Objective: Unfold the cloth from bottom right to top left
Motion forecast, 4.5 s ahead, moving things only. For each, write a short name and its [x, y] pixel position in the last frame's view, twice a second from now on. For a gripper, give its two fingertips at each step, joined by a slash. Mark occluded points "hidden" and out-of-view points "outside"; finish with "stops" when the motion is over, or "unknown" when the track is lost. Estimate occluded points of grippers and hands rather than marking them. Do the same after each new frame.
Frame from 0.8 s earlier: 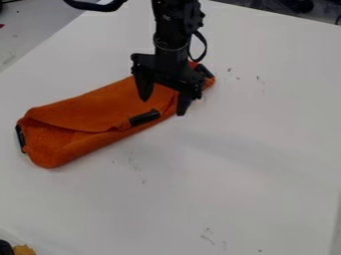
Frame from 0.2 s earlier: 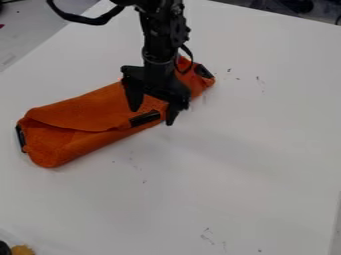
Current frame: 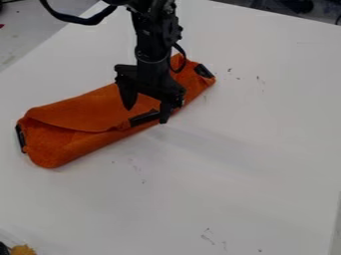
orange cloth: [112, 112] [112, 112] [112, 113] [112, 112] [112, 109] [111, 106] [111, 104] stops
black robot gripper: [128, 110]/[163, 123] [128, 116]/[155, 126] [131, 122]/[146, 128] [125, 114]/[132, 117] [112, 98]/[119, 100] [99, 82]/[105, 82] [89, 70]/[97, 70] [83, 63]/[96, 68] [76, 56]/[95, 65] [71, 51]/[94, 63]

